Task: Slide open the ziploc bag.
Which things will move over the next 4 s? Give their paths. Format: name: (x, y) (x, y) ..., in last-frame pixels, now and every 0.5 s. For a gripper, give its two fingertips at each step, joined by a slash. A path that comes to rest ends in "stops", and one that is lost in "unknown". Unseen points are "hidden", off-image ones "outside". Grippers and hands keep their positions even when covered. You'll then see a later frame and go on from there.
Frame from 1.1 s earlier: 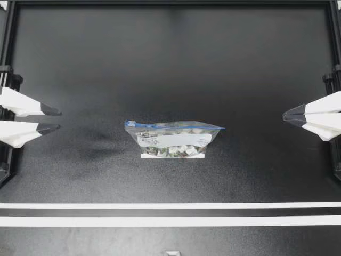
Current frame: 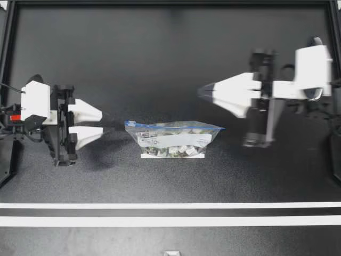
left gripper: (114, 118)/(115, 130) (125, 118)/(127, 137) (133, 125)/(134, 134) (135, 129)/(135, 131) (135, 129)/(135, 132) (135, 130)/(135, 132) (134, 130)/(134, 132) (131, 130)/(131, 132) (129, 127)/(129, 130)
right gripper: (198, 91)/(198, 94) (146, 92)/(143, 108) (129, 106)/(125, 123) (130, 117)/(128, 132) (135, 123)/(135, 130) (157, 125)/(157, 128) (189, 124)/(189, 127) (218, 125)/(218, 127) (221, 125)/(221, 128)

